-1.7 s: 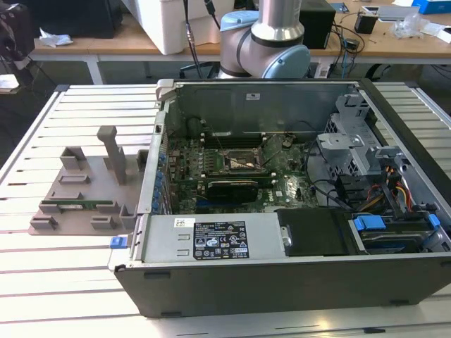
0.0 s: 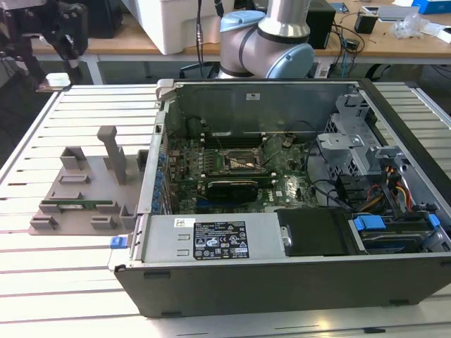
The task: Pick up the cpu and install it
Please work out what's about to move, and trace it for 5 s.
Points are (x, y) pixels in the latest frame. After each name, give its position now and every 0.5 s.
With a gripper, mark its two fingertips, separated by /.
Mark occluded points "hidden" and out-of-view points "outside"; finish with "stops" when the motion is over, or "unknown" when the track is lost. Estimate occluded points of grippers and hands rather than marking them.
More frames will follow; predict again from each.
silver square CPU: (55, 82) (88, 82) (120, 81) (149, 80) (158, 81) (167, 84) (181, 90) (194, 97) (205, 104) (208, 107) (211, 110)
black two-finger gripper: (40, 85)/(75, 83) (72, 84)/(107, 83) (105, 84)/(140, 83) (133, 83)/(168, 82) (142, 84)/(177, 83) (151, 87)/(185, 86) (165, 93)/(199, 92) (179, 100)/(211, 100) (190, 107)/(221, 106) (193, 110)/(224, 109) (197, 113)/(228, 113)

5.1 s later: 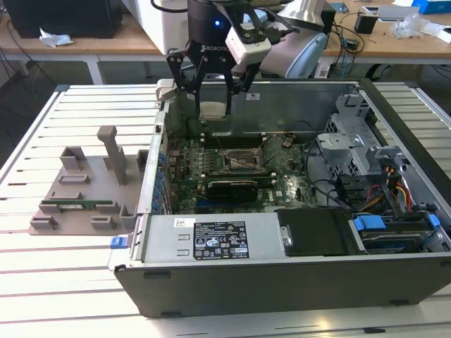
silver square CPU: (212, 111) (214, 114) (216, 118) (218, 122) (221, 125) (223, 129) (226, 132) (232, 134) (237, 136) (241, 138) (242, 139)
black two-finger gripper: (197, 113)/(228, 113) (200, 117)/(230, 117) (202, 121)/(232, 121) (204, 124)/(234, 124) (206, 128)/(235, 128) (208, 132)/(237, 132) (213, 135)/(241, 135) (218, 137)/(246, 137) (224, 139)/(251, 139) (228, 140)/(255, 141) (230, 141)/(256, 142)

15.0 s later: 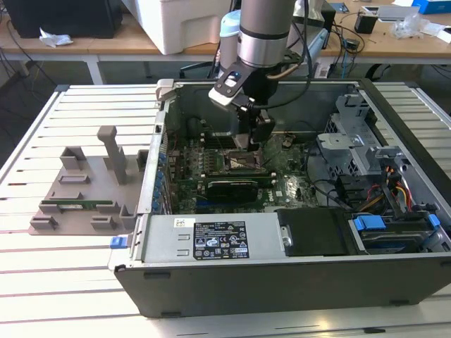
silver square CPU: (245, 142) (245, 143) (246, 144) (246, 144) (246, 145) (246, 145) (246, 145) (245, 147) (244, 150) (244, 154) (243, 156)
black two-finger gripper: (240, 136)/(253, 150) (241, 136)/(252, 151) (242, 137)/(252, 151) (243, 137)/(251, 152) (243, 138)/(251, 153) (243, 138)/(251, 153) (243, 138)/(250, 153) (242, 139)/(249, 154) (242, 143)/(249, 158) (242, 147)/(248, 161) (241, 149)/(247, 163)

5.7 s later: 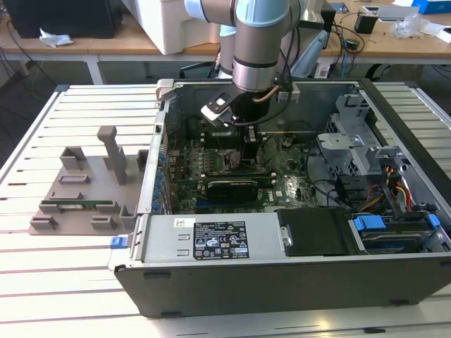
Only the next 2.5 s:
black two-finger gripper: (240, 152)/(246, 166) (240, 153)/(245, 167) (240, 153)/(245, 168) (240, 152)/(245, 169) (239, 148)/(244, 165) (239, 142)/(244, 158)

